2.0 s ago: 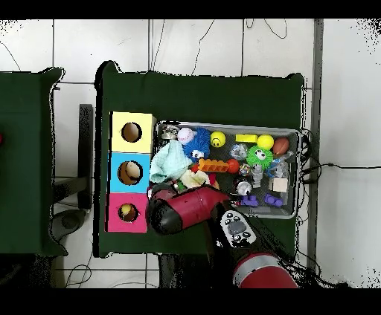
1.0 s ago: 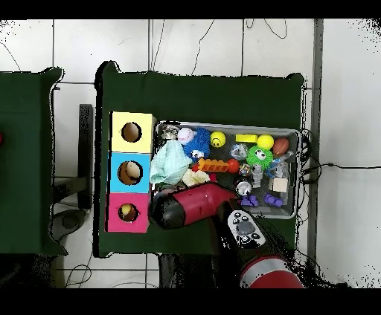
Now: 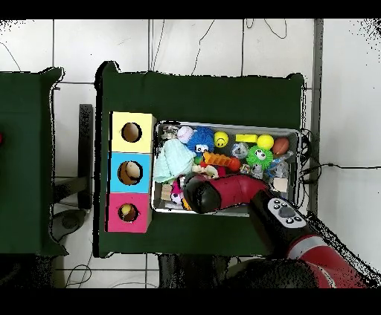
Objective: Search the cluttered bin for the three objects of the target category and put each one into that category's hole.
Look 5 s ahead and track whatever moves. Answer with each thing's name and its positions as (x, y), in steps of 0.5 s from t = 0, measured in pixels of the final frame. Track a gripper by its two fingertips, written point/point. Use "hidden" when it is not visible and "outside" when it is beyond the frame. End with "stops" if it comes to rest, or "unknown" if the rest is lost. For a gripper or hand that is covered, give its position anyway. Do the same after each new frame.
mint green cloth: (173, 160) (181, 163) (184, 165) (186, 166) (181, 163) (180, 163) (180, 163) (178, 162) stops
cream cloth: (205, 181) (217, 184) (221, 183) (223, 182) (221, 182) (220, 181) (219, 179) (220, 173) (229, 166) (234, 164) (237, 162)
orange toy brick: (217, 159) (226, 149) (228, 149) (229, 149) (231, 148) (231, 148) (230, 148) (227, 150) stops
small orange basketball: (190, 202) (195, 201) (198, 201) (199, 201) (197, 200) stops
multicoloured fuzzy toy: (186, 185) (198, 185) (202, 185) (204, 185) (202, 185) (202, 185) (204, 185) (211, 181) (220, 177) (225, 174) (228, 173)
gripper: (183, 176)/(193, 175) (193, 176)/(203, 175) (200, 178)/(209, 175) (201, 178)/(210, 175) (205, 177)/(205, 177) (206, 176)/(206, 176) (209, 175)/(209, 175) (219, 169)/(219, 169) (227, 166)/(227, 166) (235, 166)/(235, 166) (238, 166)/(238, 166)

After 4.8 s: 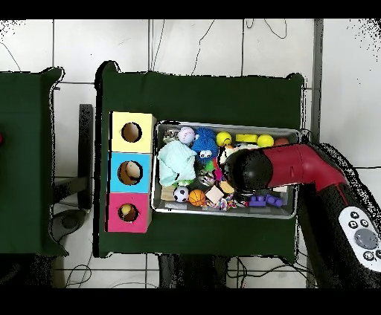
cream cloth: (236, 163) (240, 160) (254, 160) (265, 162) (270, 165) (271, 167) (270, 169) (268, 170) stops
multicoloured fuzzy toy: (227, 174) (230, 172) (242, 170) (254, 177) (259, 183) (257, 190) (253, 198) (248, 199) (242, 200) (238, 201) (238, 201)
gripper: (237, 166)/(237, 166) (241, 164)/(241, 164) (254, 160)/(254, 160) (264, 169)/(264, 169) (269, 174)/(269, 174) (267, 184)/(267, 184) (257, 195)/(258, 195) (253, 199)/(263, 196) (247, 197)/(257, 193) (223, 188)/(233, 184) (197, 184)/(207, 179)

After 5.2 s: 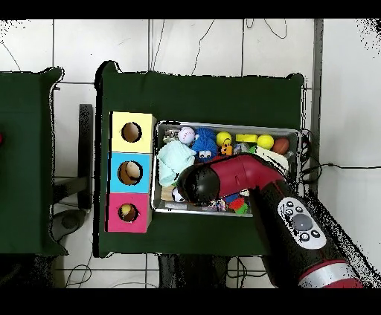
mint green cloth: (176, 162) (174, 162) (173, 159) (173, 159) (176, 163) (176, 166) (179, 170) (174, 171) (171, 171) stops
blue spiky ball with eyes: (204, 149) (204, 149) (204, 149) (204, 149) (204, 149) (204, 149) (204, 151) (200, 153) (197, 155) stops
small soccer ball: (180, 194) (180, 196) (177, 197) (176, 197) (176, 197) (176, 197) (176, 197) (176, 197) (175, 197) (173, 197) (170, 197)
gripper: (193, 184)/(203, 178) (184, 177)/(194, 172) (176, 173)/(186, 169) (181, 167)/(181, 167) (187, 168)/(187, 168) (190, 178)/(198, 176) (195, 182)/(206, 180) (210, 188)/(221, 186) (207, 190)/(218, 188) (190, 189)/(200, 186) (182, 187)/(192, 184)

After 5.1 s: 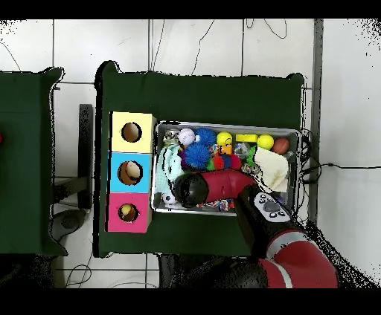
green spiky ball: hidden hidden hidden hidden hidden (196, 181) (200, 182) (204, 185) (213, 179) (218, 178) (225, 176)
small orange basketball: hidden hidden hidden hidden hidden hidden hidden (211, 200) (207, 195) (199, 180) (203, 173)
gripper: (179, 185)/(189, 182) (177, 183)/(187, 180) (182, 180)/(182, 180) (182, 180)/(182, 180) (186, 182)/(186, 182) (198, 184)/(198, 184) (202, 187)/(202, 187) (208, 193)/(208, 193) (216, 184)/(216, 184) (224, 182)/(224, 182) (233, 180)/(233, 180)

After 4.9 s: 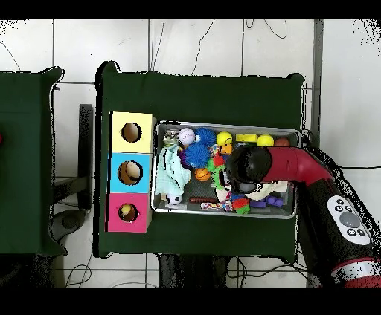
mint green cloth: (172, 171) (172, 171) (172, 171) (172, 171) (172, 171) (170, 170) (170, 170) (171, 170) (171, 171) (180, 182) (190, 187)
green spiky ball: (223, 177) (233, 175) stops
small soccer ball: (174, 197) (174, 197) (174, 197) (174, 197) (174, 197) (174, 197) (174, 197) (174, 197) (174, 197) (182, 197) (184, 196)
gripper: (232, 180)/(232, 180) (236, 176)/(240, 175) (233, 174)/(244, 172) (209, 176)/(221, 173) (185, 175)/(196, 171) (178, 170)/(188, 166) (178, 180)/(187, 177) (184, 177)/(184, 177) (185, 178)/(185, 178) (200, 191)/(200, 191) (218, 193)/(218, 193)

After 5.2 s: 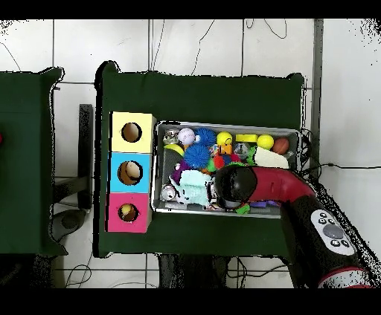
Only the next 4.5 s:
mint green cloth: (195, 188) (198, 184) (204, 178) (213, 173) (221, 166) (232, 157) (246, 150) (253, 148) (246, 148) (235, 147)
orange toy brick: (226, 149) (226, 149) hidden hidden hidden hidden (226, 149) (226, 149) (225, 149) (215, 149)
gripper: (220, 191)/(220, 191) (222, 184)/(222, 184) (226, 177)/(226, 177) (231, 164)/(231, 164) (243, 157)/(243, 157) (254, 148)/(254, 148) (274, 147)/(274, 147) (279, 148)/(279, 148) (264, 150)/(264, 150) (237, 152)/(237, 152)

